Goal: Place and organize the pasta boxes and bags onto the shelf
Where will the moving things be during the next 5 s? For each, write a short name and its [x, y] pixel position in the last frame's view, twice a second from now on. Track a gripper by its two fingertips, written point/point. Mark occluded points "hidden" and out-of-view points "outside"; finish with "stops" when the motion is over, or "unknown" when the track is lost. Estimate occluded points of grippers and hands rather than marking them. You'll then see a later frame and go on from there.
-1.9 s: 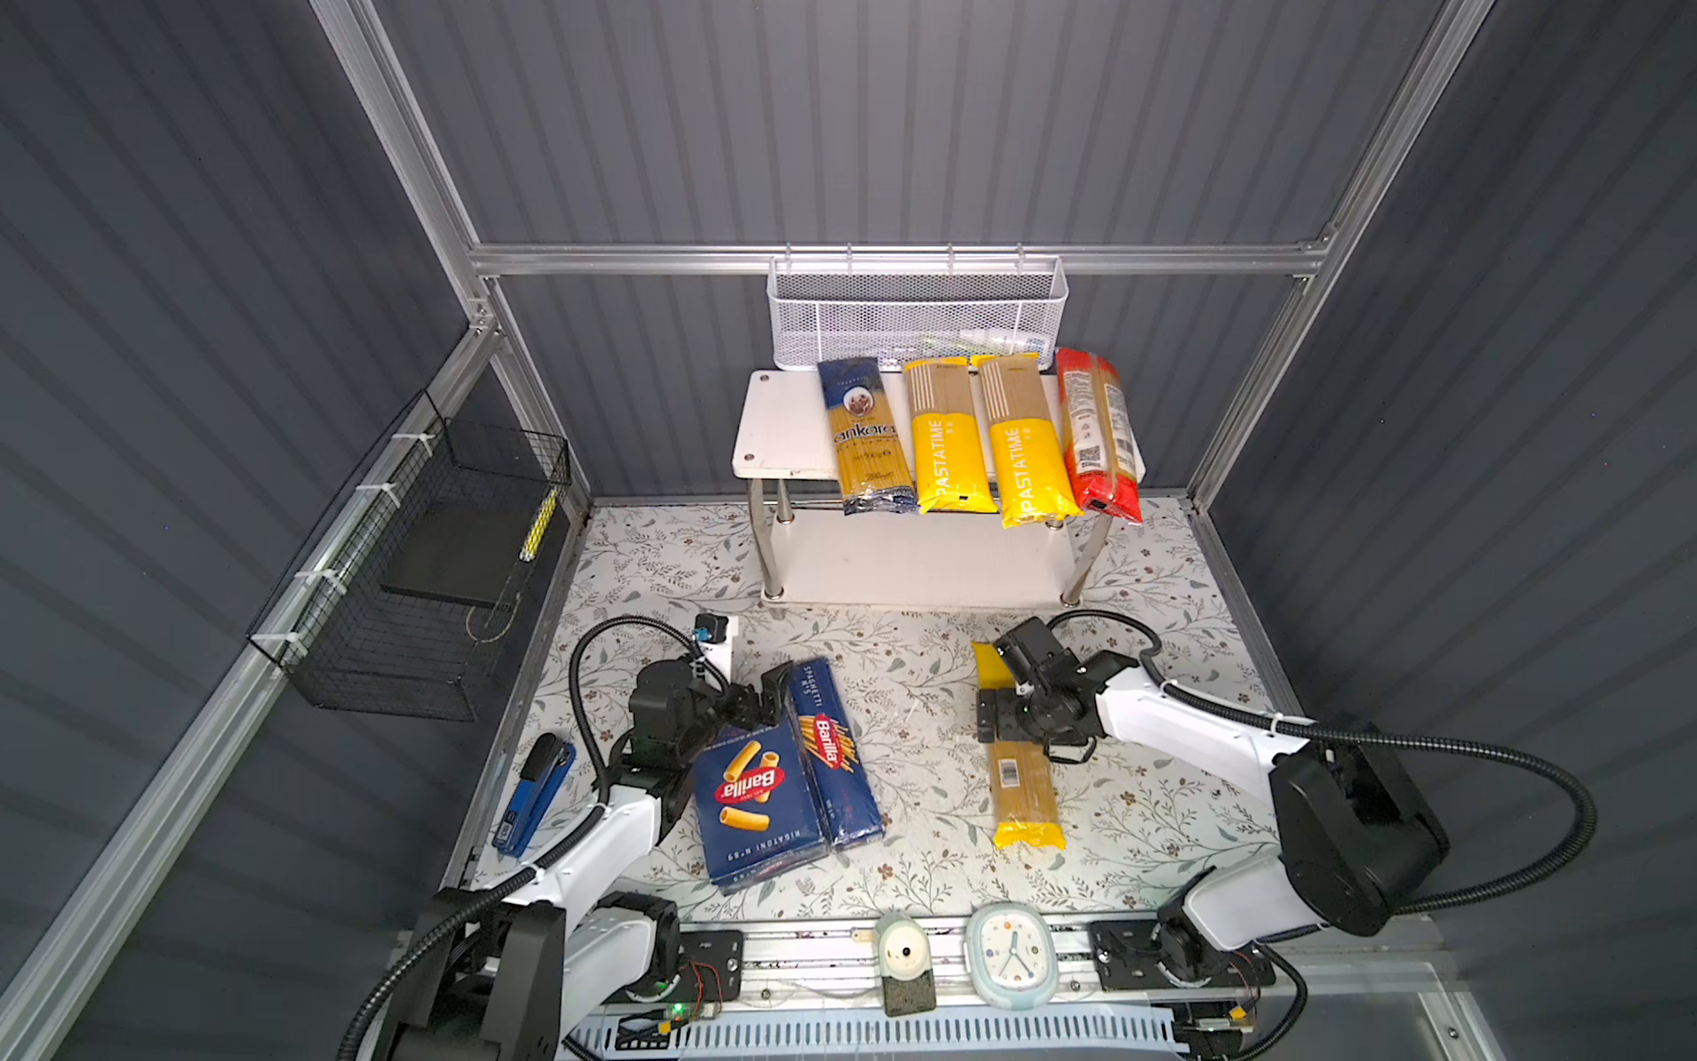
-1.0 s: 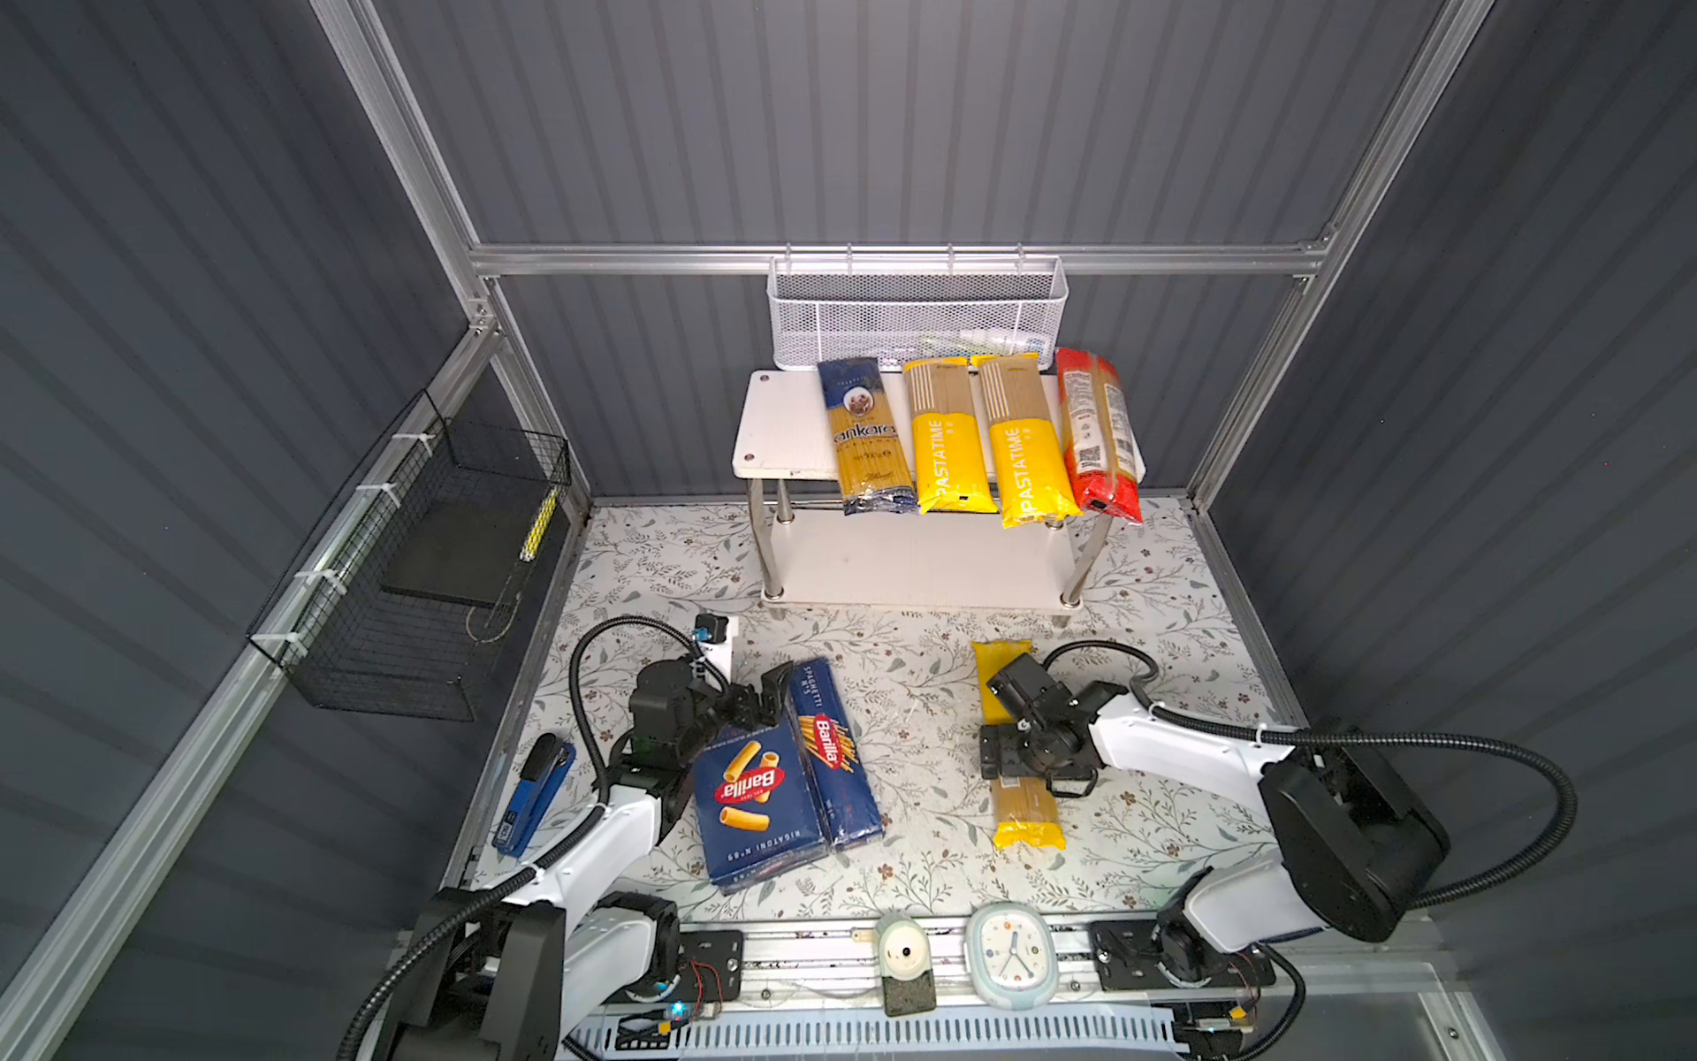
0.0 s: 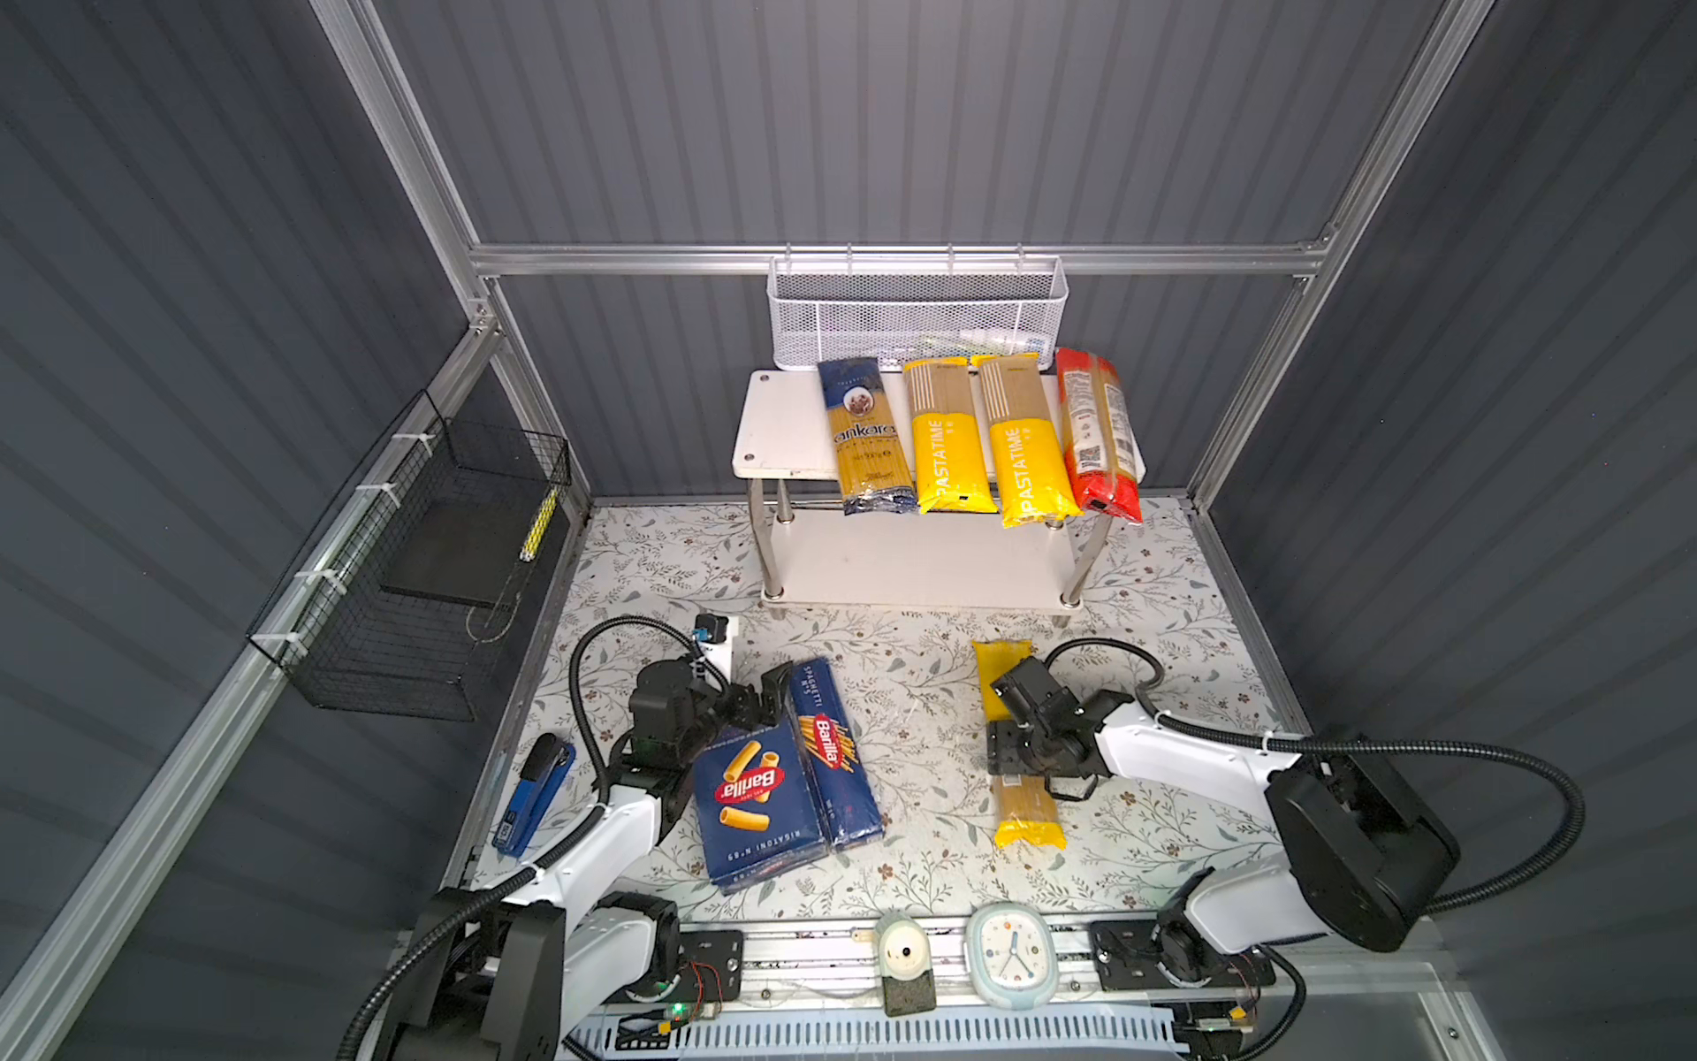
yellow spaghetti bag: [1018, 743] [1018, 740] [1023, 737] [1018, 715] [1019, 688] [1029, 651] [1031, 607] [1026, 589] [1023, 573] stops
right gripper: [992, 729]/[992, 772] [1005, 732]/[1002, 772] [1010, 735]/[1010, 775] [1008, 716]/[1008, 756] [1011, 691]/[1011, 730] [1021, 654]/[1019, 690] [1021, 615]/[1021, 650] [1015, 597]/[1015, 631] [1010, 584]/[1010, 615] [1010, 577]/[1010, 609] [1009, 570]/[1007, 602]

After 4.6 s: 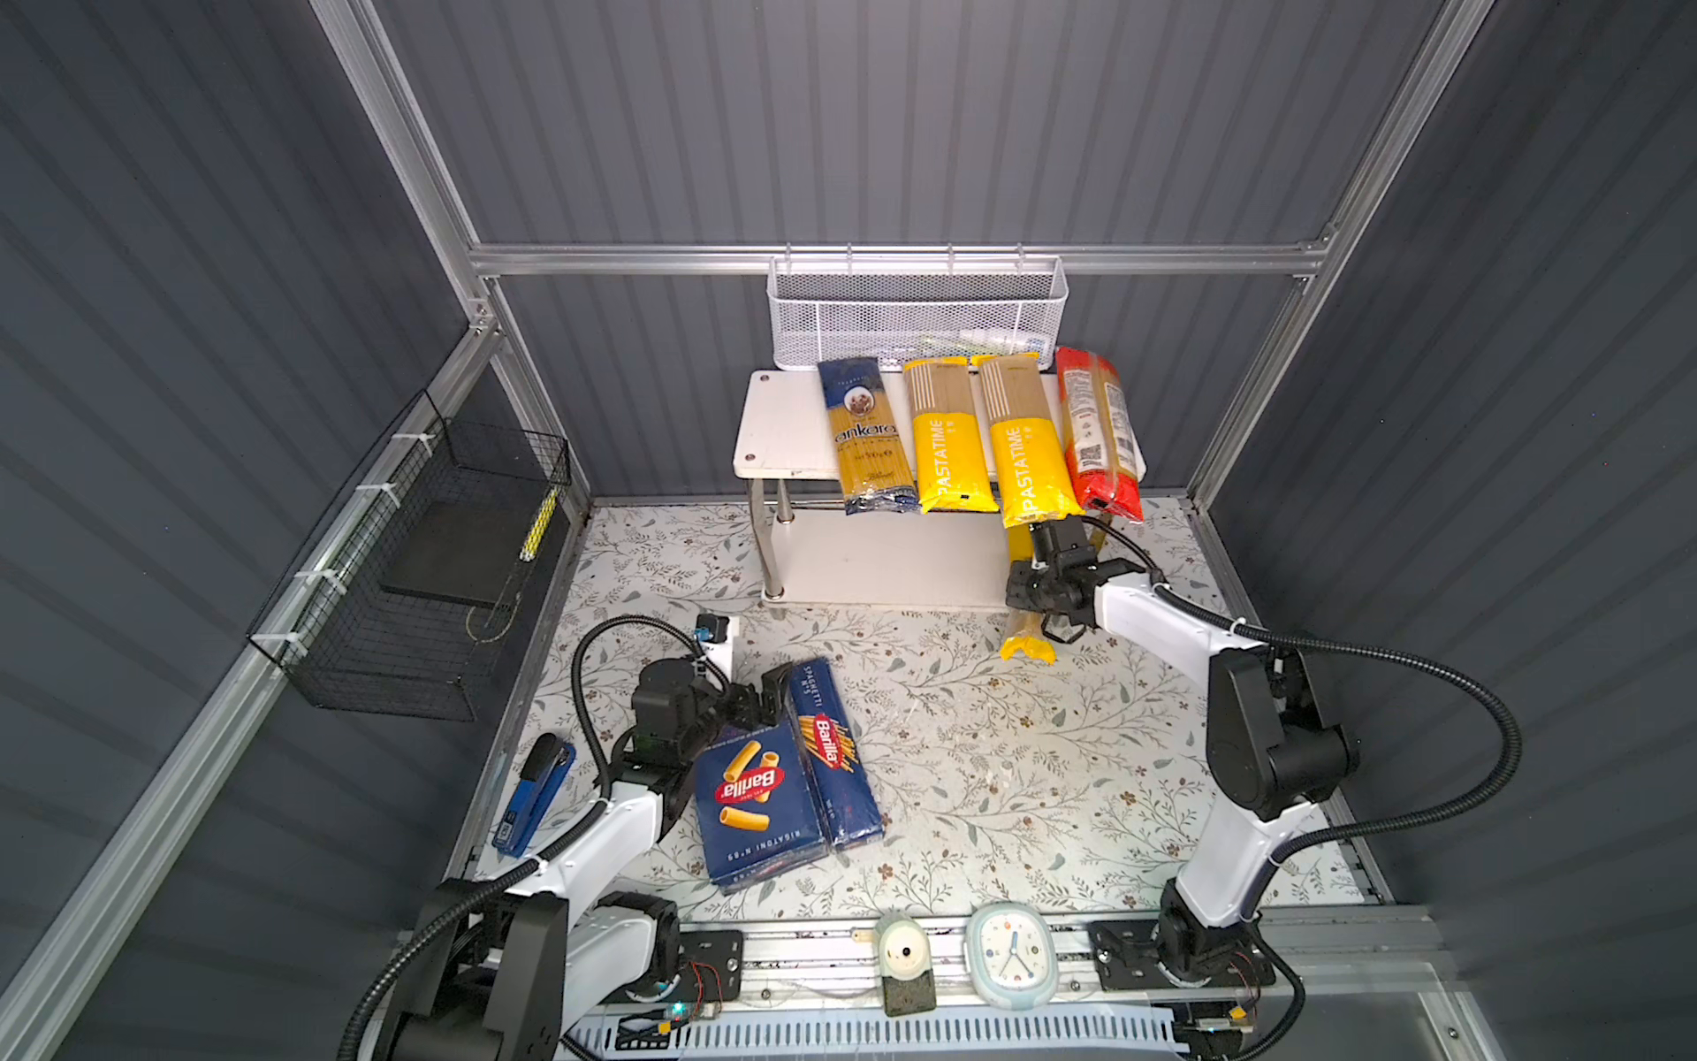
right gripper: [1010, 576]/[1010, 607] [1008, 569]/[1006, 601] [1039, 584]/[1031, 618] [1030, 633]/[1031, 667] [1015, 663]/[1026, 698] [1000, 662]/[1014, 693] [992, 656]/[1007, 686] [984, 649]/[1001, 678] [979, 641]/[998, 670] [911, 711]/[940, 743] [838, 746]/[866, 774]

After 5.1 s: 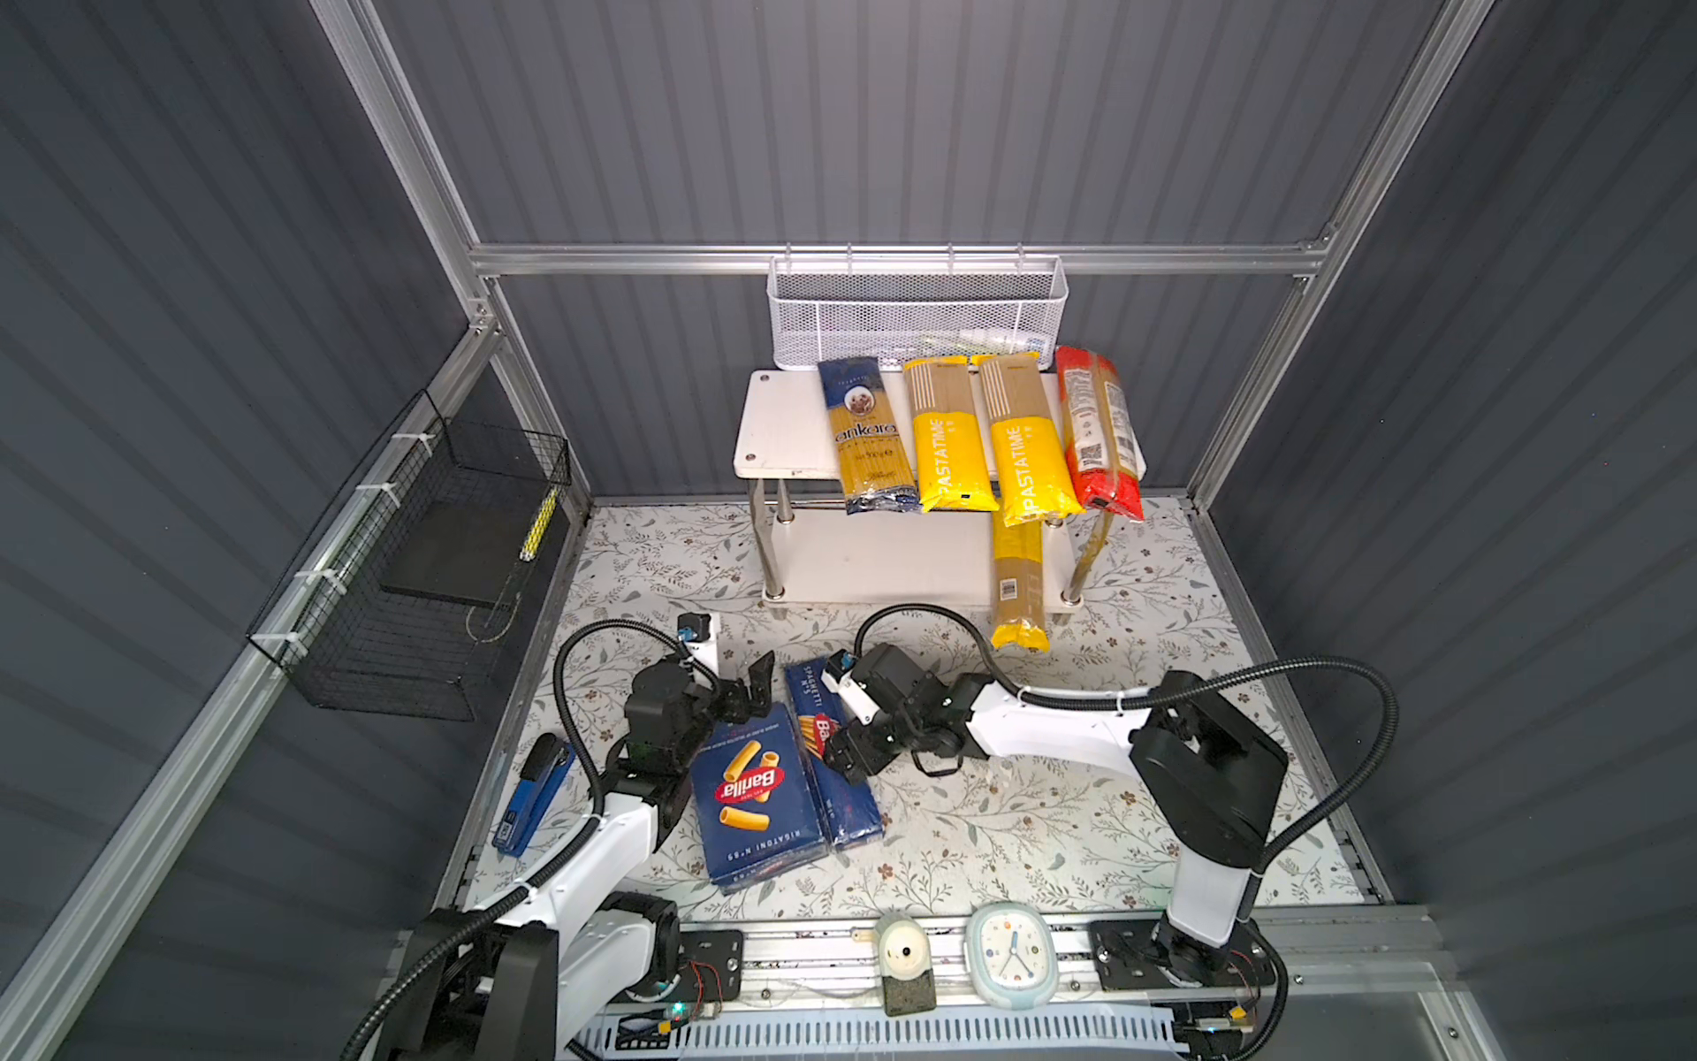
narrow blue spaghetti box: [833, 751] [833, 751] [859, 743] [872, 732] [872, 732] [872, 732] [872, 732] [870, 735] [870, 735] [878, 708] [897, 653]
right gripper: [825, 751]/[851, 777] [811, 756]/[838, 780] [854, 748]/[883, 775] [870, 761]/[899, 793] [880, 769]/[912, 804] [872, 772]/[904, 804] [864, 761]/[896, 790] [867, 756]/[899, 785] [869, 754]/[903, 783] [882, 733]/[908, 766] [893, 681]/[915, 716]

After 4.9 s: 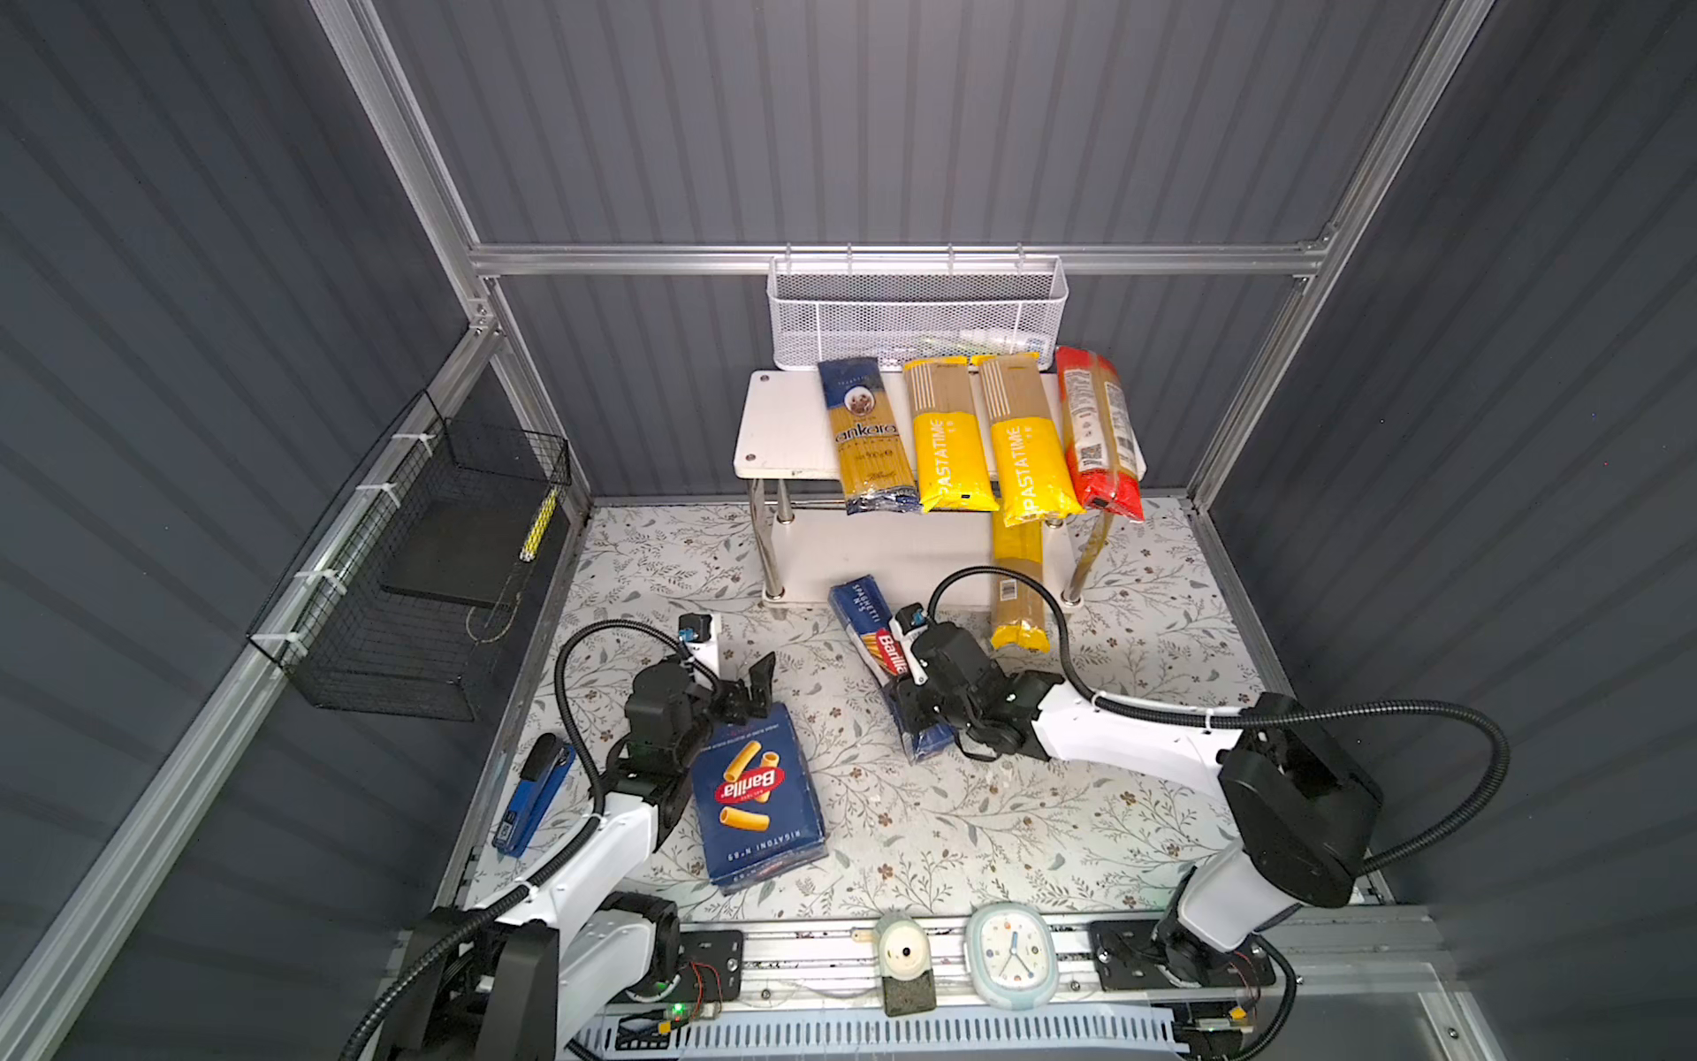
narrow blue spaghetti box: [891, 666] [920, 599] [947, 576] [966, 554] [965, 550] [964, 554] [963, 559] [963, 560] [963, 560] [963, 554] [965, 544]
right gripper: [888, 695]/[912, 729] [912, 626]/[925, 663] [934, 598]/[943, 634] [952, 570]/[957, 606] [950, 561]/[955, 597] [949, 555]/[958, 591] [959, 590]/[966, 625] [943, 647]/[961, 681] [924, 651]/[948, 685] [920, 634]/[942, 666] [920, 633]/[945, 665]

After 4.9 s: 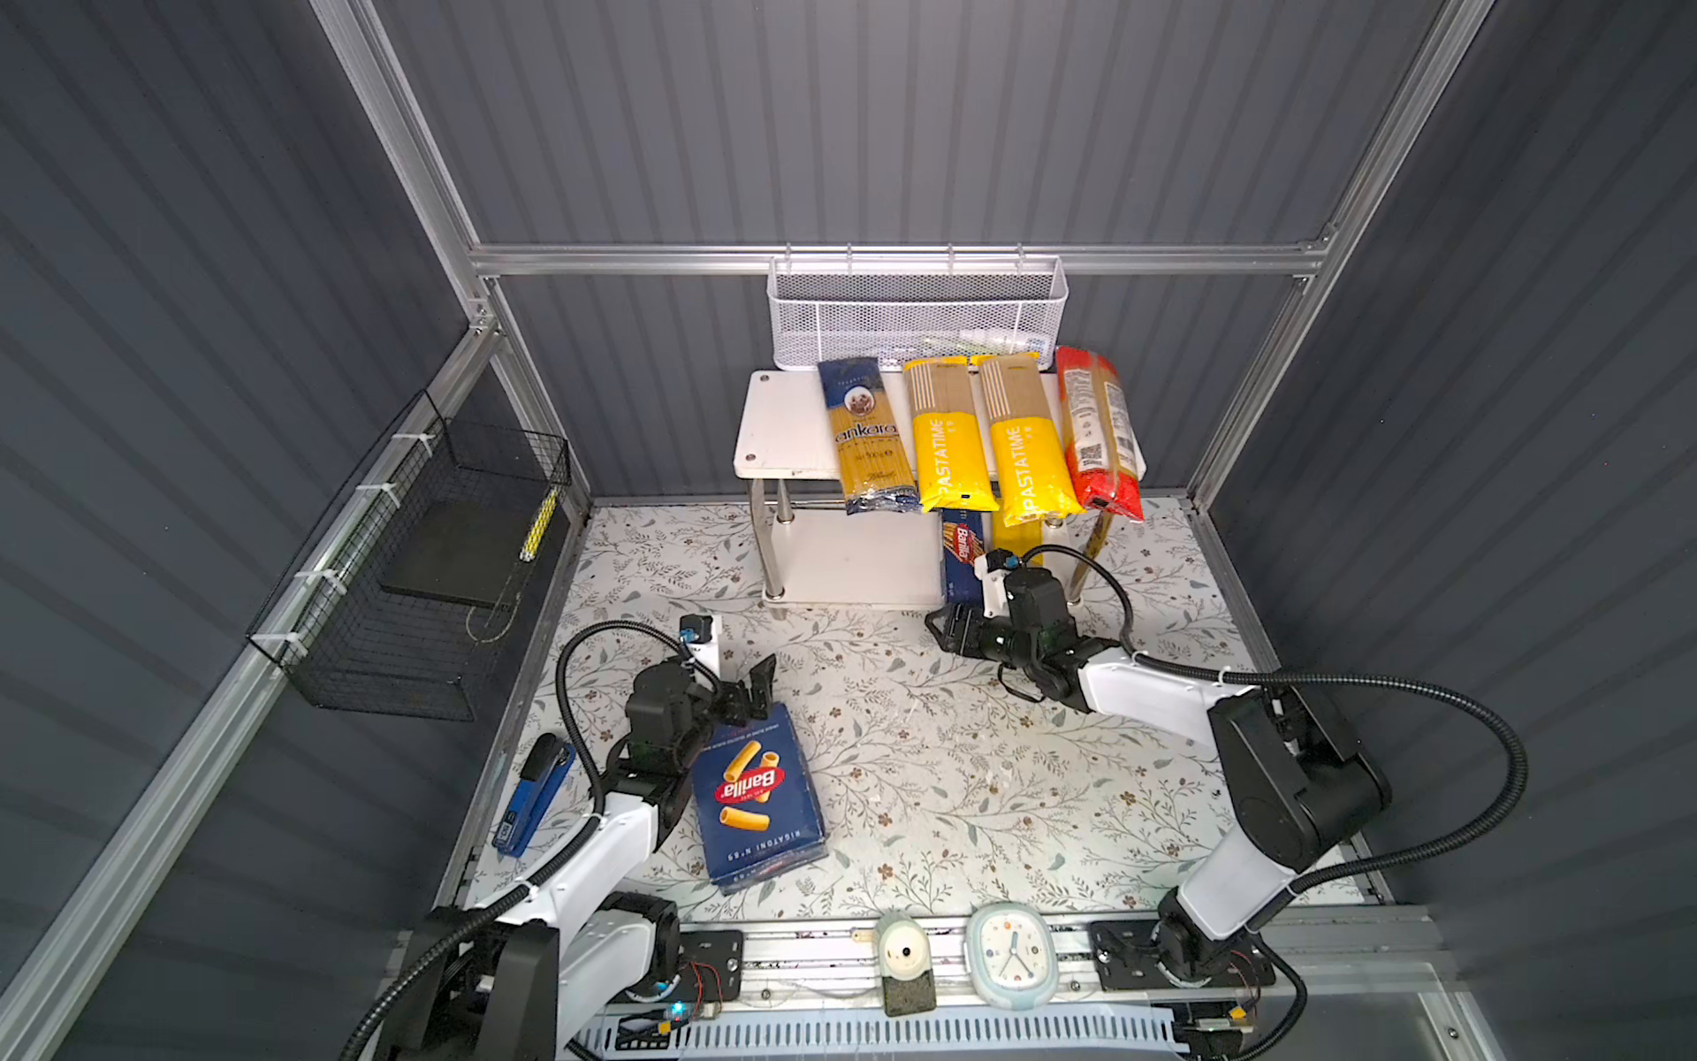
wide blue rigatoni box: [756, 796] [756, 796] [756, 796] [756, 796] [754, 794] [749, 788] [748, 785] [748, 785] [750, 785] [777, 753] [819, 735]
left gripper: [774, 655]/[769, 708] [776, 657]/[769, 708] [764, 637]/[756, 679] [768, 648]/[757, 684] [777, 664]/[762, 698] [780, 672]/[760, 706] [764, 670]/[749, 704] [756, 672]/[742, 706] [766, 684]/[745, 716] [785, 668]/[766, 703] [793, 684]/[780, 721]
right gripper: [925, 618]/[947, 650] [899, 691]/[940, 725] [862, 788]/[913, 816] [835, 831]/[883, 860] [822, 837]/[865, 866] [828, 800]/[867, 833] [837, 773]/[877, 804] [836, 780]/[880, 808] [825, 793]/[870, 822] [854, 756]/[883, 782] [894, 692]/[923, 727]

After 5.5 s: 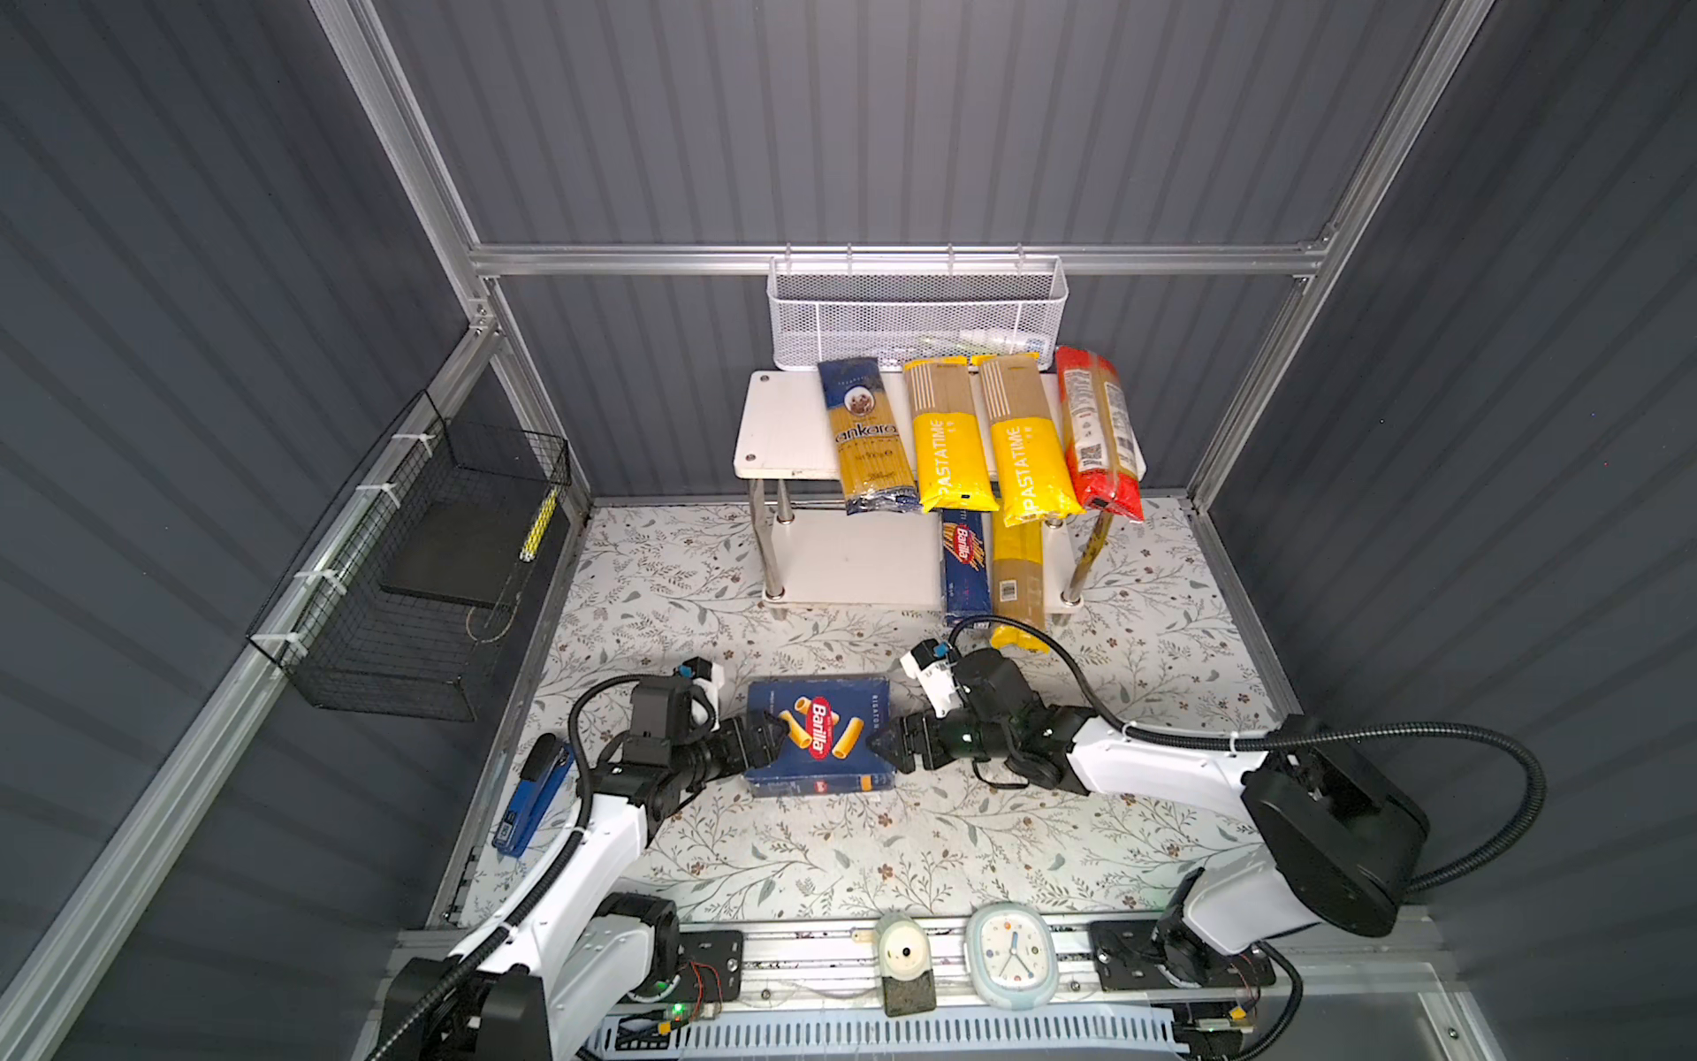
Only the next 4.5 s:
wide blue rigatoni box: [819, 735] [819, 735] [819, 735] [819, 735] [817, 734] [815, 728] [814, 721] [826, 702] [839, 674] [850, 642]
left gripper: [785, 721]/[772, 759] [792, 730]/[777, 767] [791, 734]/[775, 772] [787, 731]/[771, 771] [793, 734]/[777, 774] [790, 727]/[773, 766] [788, 719]/[769, 759] [794, 699]/[778, 739] [804, 671]/[793, 710] [813, 633]/[807, 670]
right gripper: [872, 737]/[901, 772] [871, 742]/[898, 775] [873, 740]/[900, 772] [874, 738]/[904, 770] [864, 747]/[893, 779] [862, 736]/[887, 769] [859, 724]/[880, 759] [871, 704]/[889, 740] [879, 680]/[895, 718] [880, 662]/[894, 702]

